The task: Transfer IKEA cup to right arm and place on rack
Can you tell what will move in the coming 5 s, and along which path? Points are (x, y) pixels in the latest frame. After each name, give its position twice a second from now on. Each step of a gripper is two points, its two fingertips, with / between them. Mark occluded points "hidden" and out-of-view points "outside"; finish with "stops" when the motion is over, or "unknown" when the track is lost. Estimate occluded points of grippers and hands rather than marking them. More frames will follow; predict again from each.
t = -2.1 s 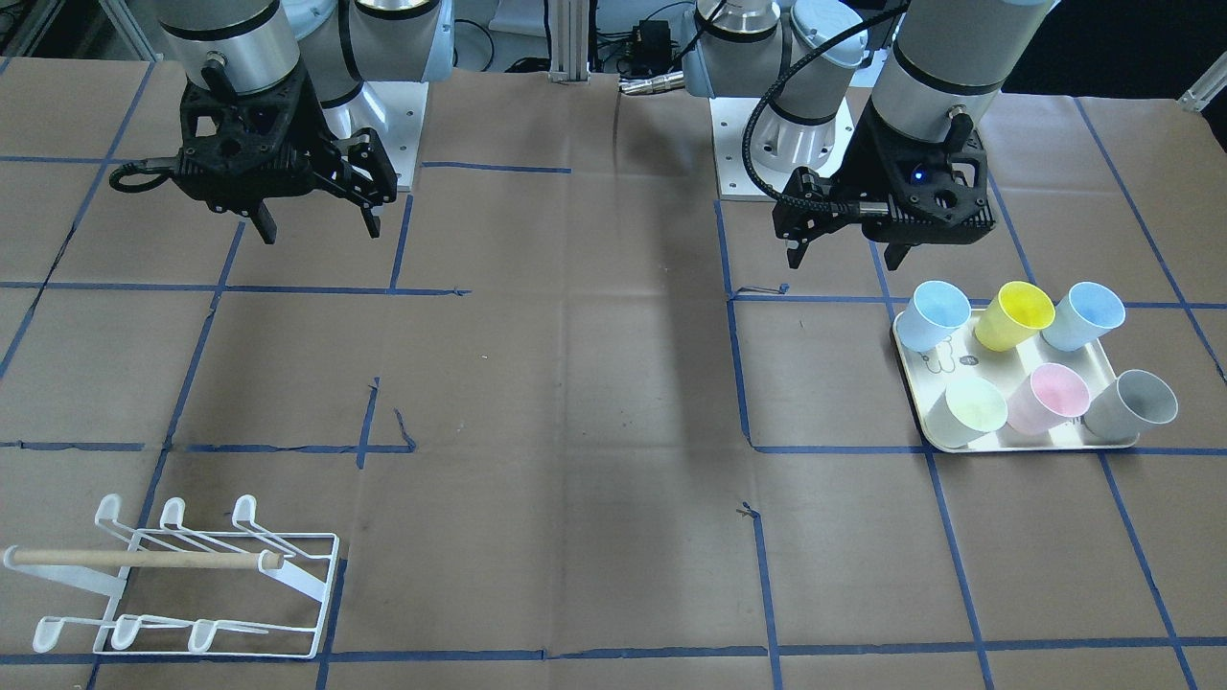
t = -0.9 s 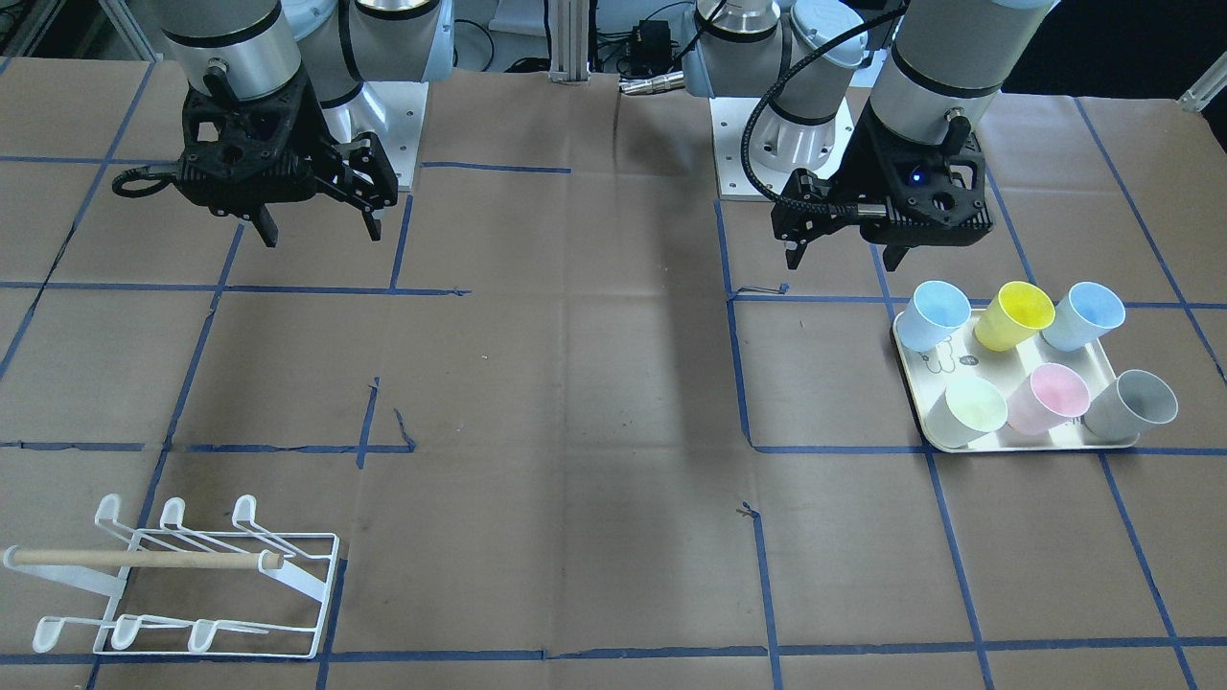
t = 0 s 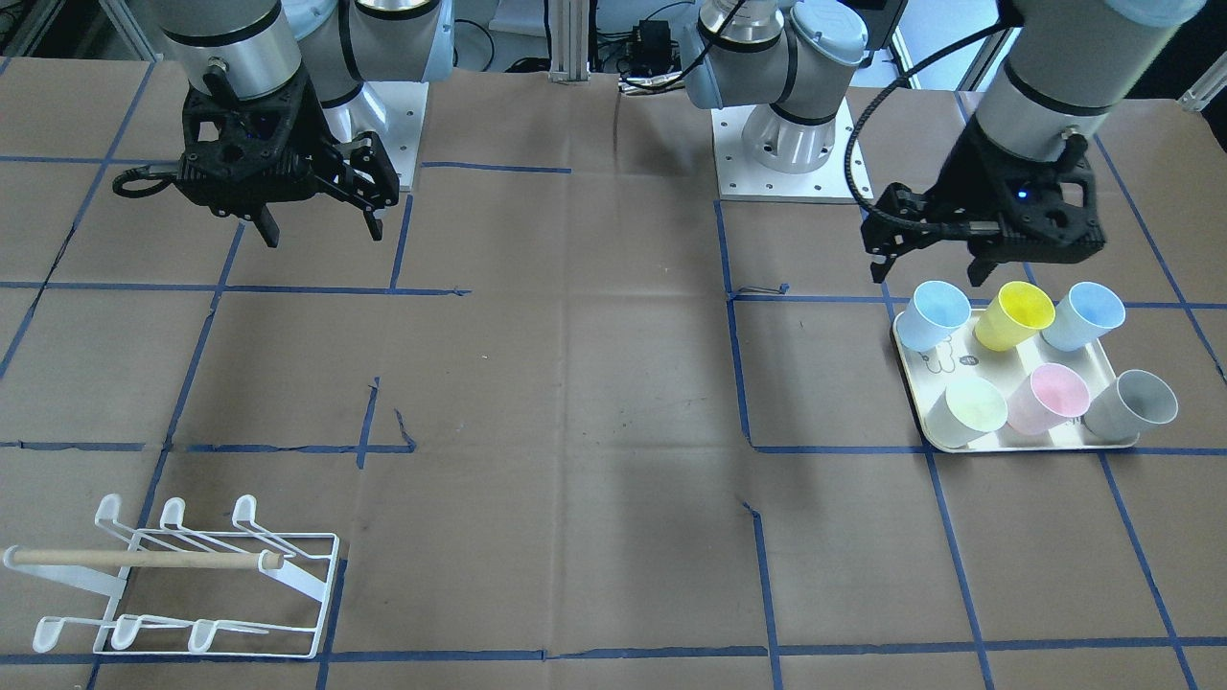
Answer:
white cup: (964, 408) (964, 408) (964, 408) (964, 408) (964, 408) (964, 408) (983, 411) (1003, 414) (1023, 412) (964, 393) (863, 366)
robot's left gripper: (963, 279)/(875, 276) (1049, 298)/(965, 295) (1035, 356)/(956, 353) (999, 392)/(926, 389) (978, 396)/(912, 395) (970, 399)/(906, 397) (972, 402)/(922, 401) (972, 403)/(970, 403) (1011, 397)/(1008, 397) (963, 377)/(961, 376) (841, 336)/(839, 335)
robot's right gripper: (376, 234)/(282, 241) (376, 235)/(283, 241) (378, 246)/(285, 253) (378, 248)/(286, 255) (379, 249)/(286, 256) (378, 249)/(286, 256) (379, 250)/(287, 257) (379, 251)/(286, 257) (378, 252)/(286, 259) (404, 275)/(311, 289) (446, 308)/(357, 328)

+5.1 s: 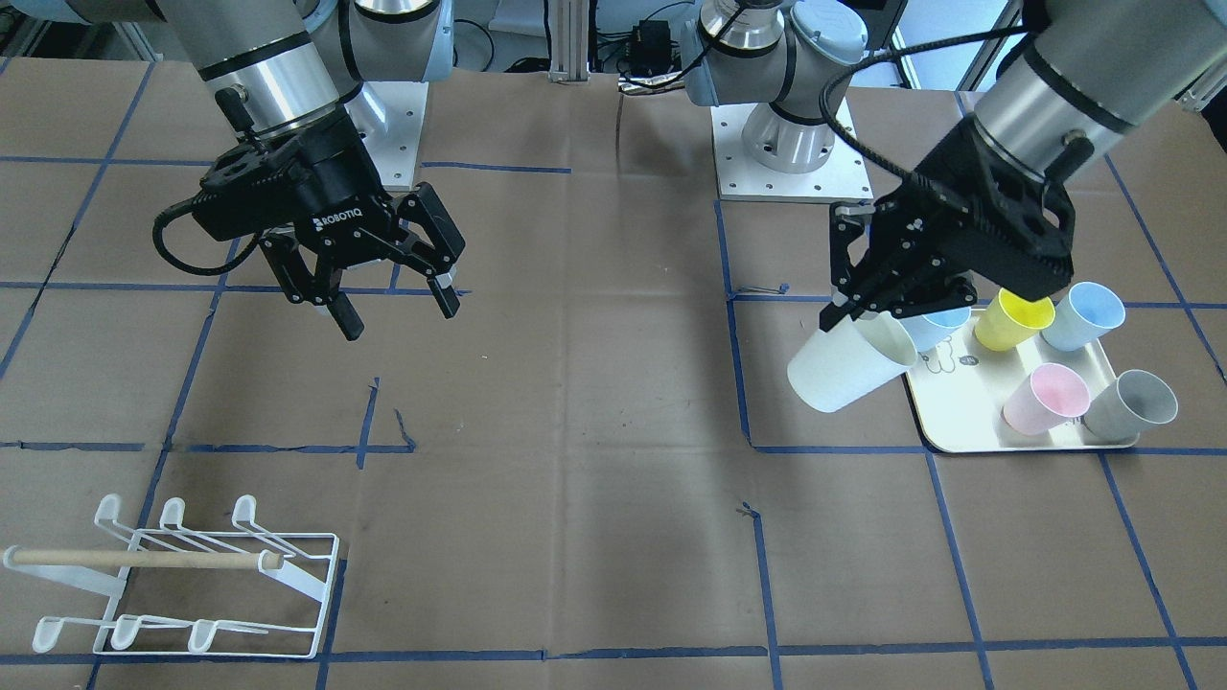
white cup: (849, 362) (753, 350) (656, 338) (613, 318) (579, 299) stops
robot's left gripper: (826, 328)/(824, 327) (727, 308)/(725, 306) (648, 299)/(647, 297) (587, 264)/(585, 262) (575, 261)/(573, 258) (574, 260)/(573, 258) (574, 260)/(573, 258) (574, 260)/(572, 258) (574, 261)/(573, 258) (575, 260)/(573, 257) (590, 274)/(564, 235)
robot's right gripper: (451, 312)/(365, 332) (460, 308)/(408, 329) (452, 284)/(450, 301) (503, 280)/(502, 291) (530, 282)/(533, 283) (552, 296)/(552, 292) (563, 302)/(560, 298) (566, 308)/(562, 303) (570, 317)/(566, 311) stops

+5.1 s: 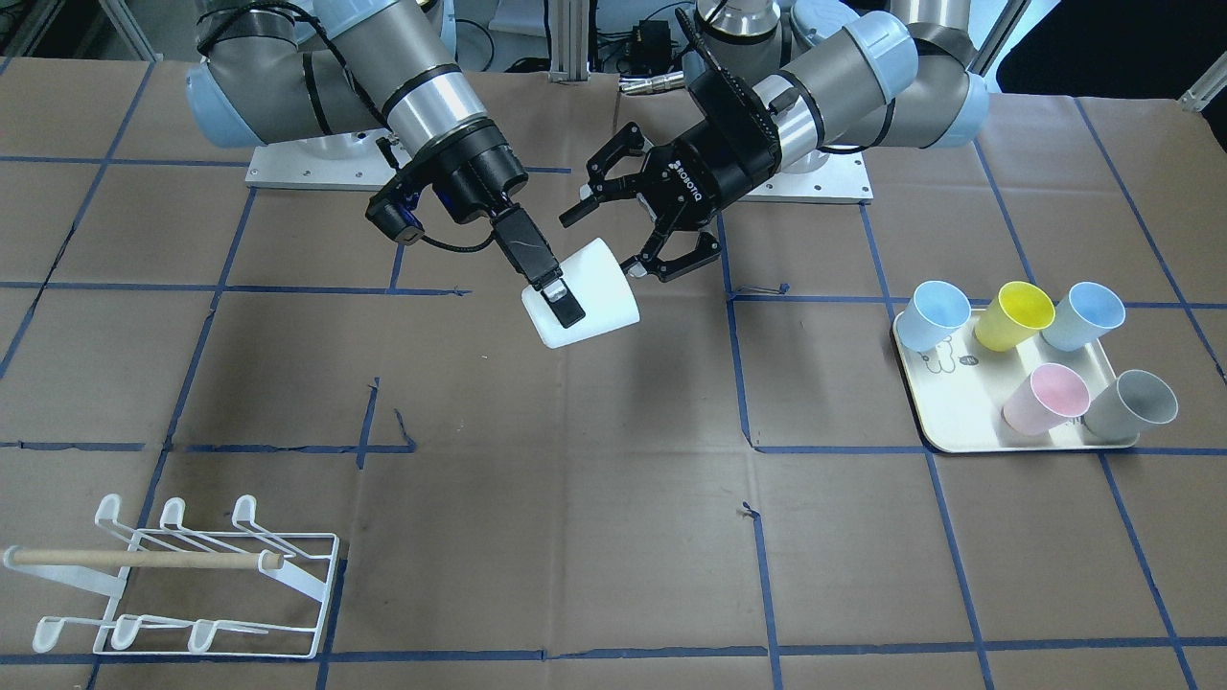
white cup: (581, 295) (499, 351) (417, 407) (313, 488) (205, 570) (126, 635) (143, 640) (162, 643) (196, 635) (219, 632) (219, 635)
robot's left gripper: (596, 277)/(564, 229) (677, 301)/(615, 225) (780, 362)/(704, 303) (848, 388)/(764, 367) (875, 289)/(790, 292) (878, 245)/(793, 249) (911, 232)/(829, 238) (989, 213)/(914, 214) (1008, 224)/(939, 222) (973, 263)/(909, 260) (951, 299)/(890, 295)
robot's right gripper: (574, 319)/(571, 316) (562, 328)/(561, 325) (424, 419)/(418, 422) (280, 496)/(236, 507) (184, 577)/(101, 581) (154, 664)/(65, 662) (162, 686)/(77, 682) (191, 662)/(111, 659) (211, 642)/(132, 638) (224, 634)/(119, 630) (219, 635)/(112, 630)

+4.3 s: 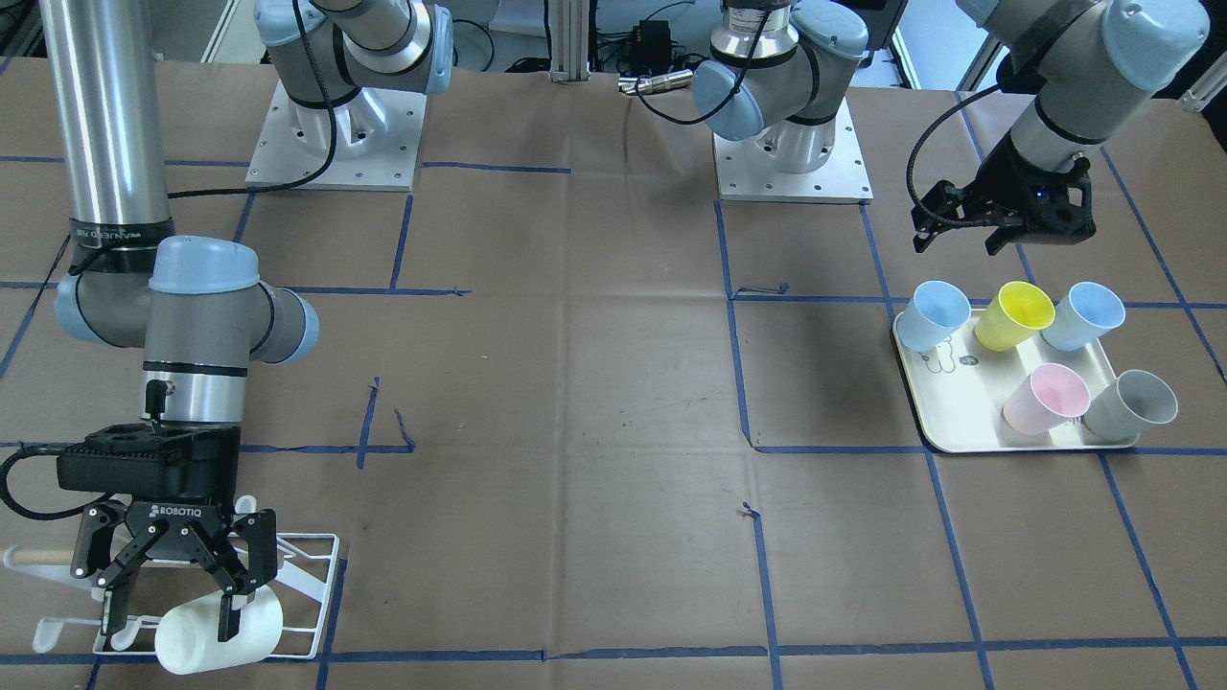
light blue cup: (934, 314) (934, 314) (934, 314) (934, 314) (935, 318) (932, 342) (928, 372) (906, 396) (780, 394) (694, 382) (637, 363)
robot's left gripper: (984, 250)/(919, 248) (957, 288)/(895, 284) (947, 307)/(887, 303) (947, 306)/(890, 303) (934, 312)/(904, 311) (953, 323)/(951, 323) (991, 339)/(989, 339) (877, 366)/(874, 365) (758, 347)/(756, 344) (666, 341)/(664, 339) (632, 323)/(630, 321)
robot's right gripper: (225, 634)/(120, 630) (222, 635)/(117, 630) (205, 625)/(92, 621) (210, 574)/(93, 573) (296, 449)/(201, 459) (415, 338)/(355, 370) (492, 291)/(465, 324) (503, 274)/(500, 303) (500, 277)/(512, 298) (519, 272)/(533, 288) (544, 265)/(554, 280)

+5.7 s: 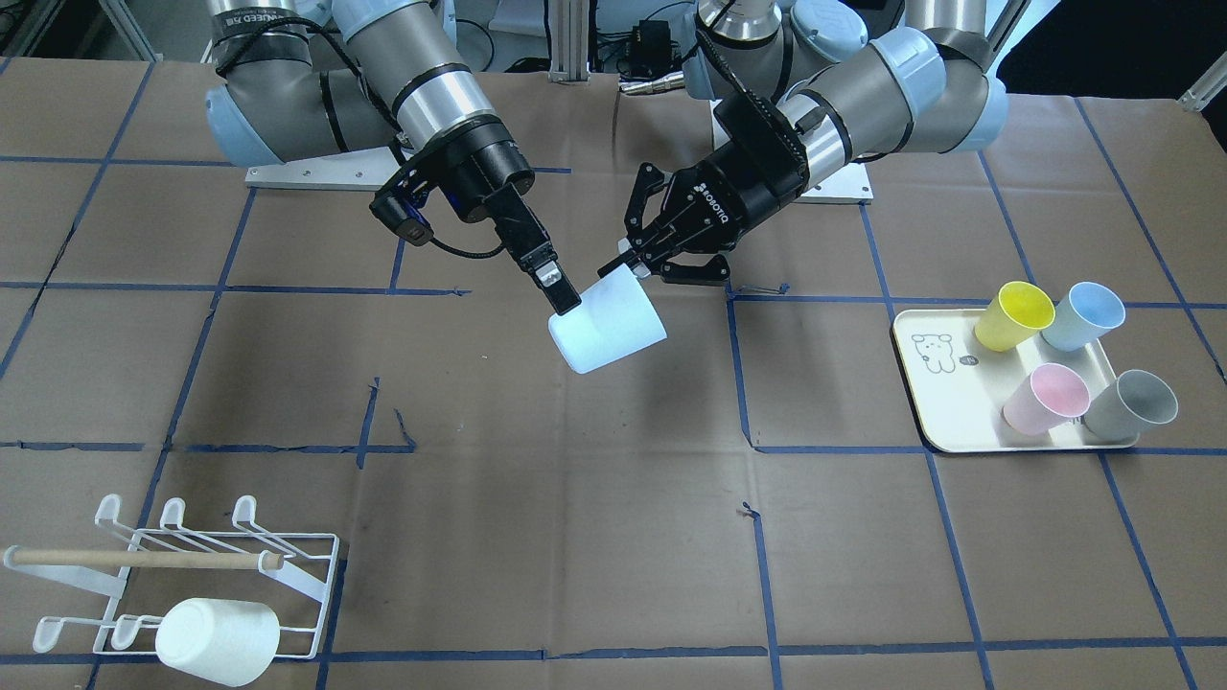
light blue cup: (606, 322) (602, 317) (601, 315) (602, 315) (603, 316) (604, 316) (605, 315) (606, 315) (562, 347) (476, 407) (292, 458)
robot's left gripper: (603, 282)/(601, 280) (596, 275)/(594, 273) (598, 275)/(596, 273) (599, 276)/(598, 274) (599, 276)/(598, 274) (599, 276)/(598, 274) (601, 278)/(599, 274) (621, 296)/(593, 257) (707, 319)/(644, 244) (828, 344)/(750, 272) (899, 399)/(812, 363)
robot's right gripper: (569, 308)/(573, 313) (577, 321)/(580, 323) (589, 318)/(589, 320) (591, 318)/(590, 320) (595, 331)/(594, 332) (597, 335)/(596, 335) (601, 339)/(600, 339) (601, 339)/(599, 339) (588, 356)/(588, 356) (467, 435)/(467, 438) (286, 499)/(253, 508)

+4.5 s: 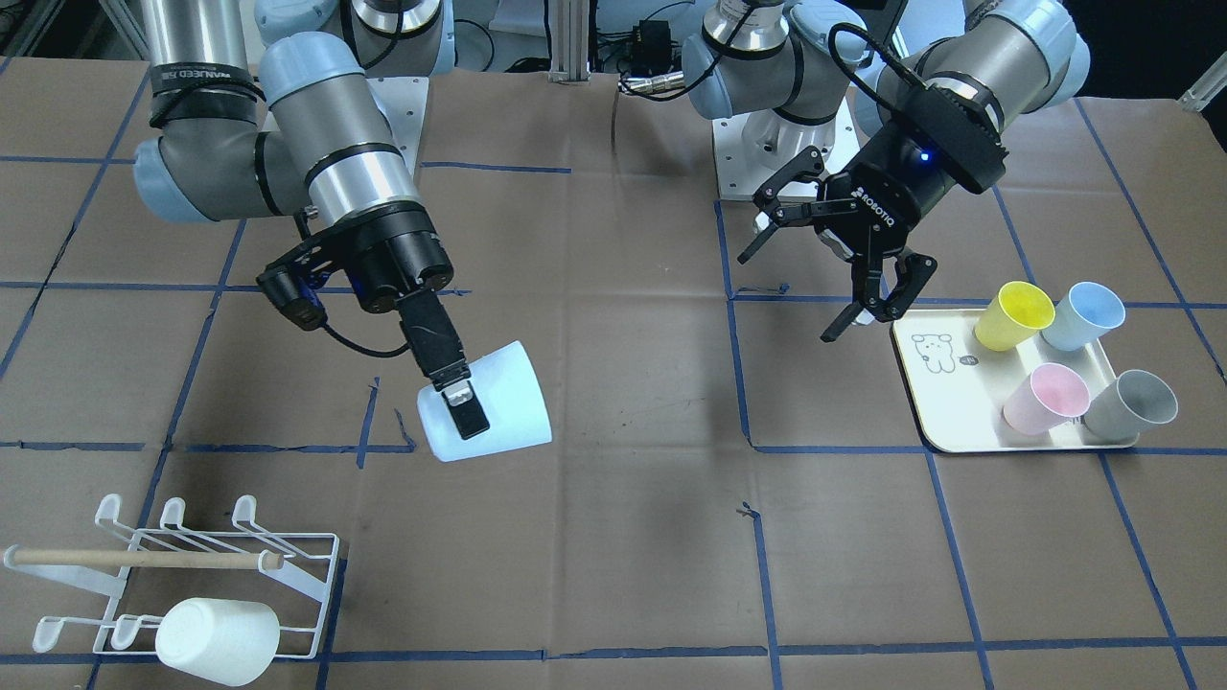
light blue cup: (485, 404) (302, 456) (119, 507) (38, 564) (21, 625) (22, 647) (52, 642) (75, 642) stops
robot's left gripper: (824, 341)/(747, 269) (897, 399)/(811, 360) (867, 314)/(782, 314) (878, 243)/(789, 248) (892, 241)/(802, 242) (894, 241)/(804, 243) (889, 254)/(800, 255) stops
robot's right gripper: (476, 431)/(477, 434) (295, 496)/(264, 505) (111, 534)/(41, 534) outside outside outside (34, 657)/outside (52, 647)/outside (16, 623)/outside (134, 522)/(23, 516) (290, 379)/(190, 380)

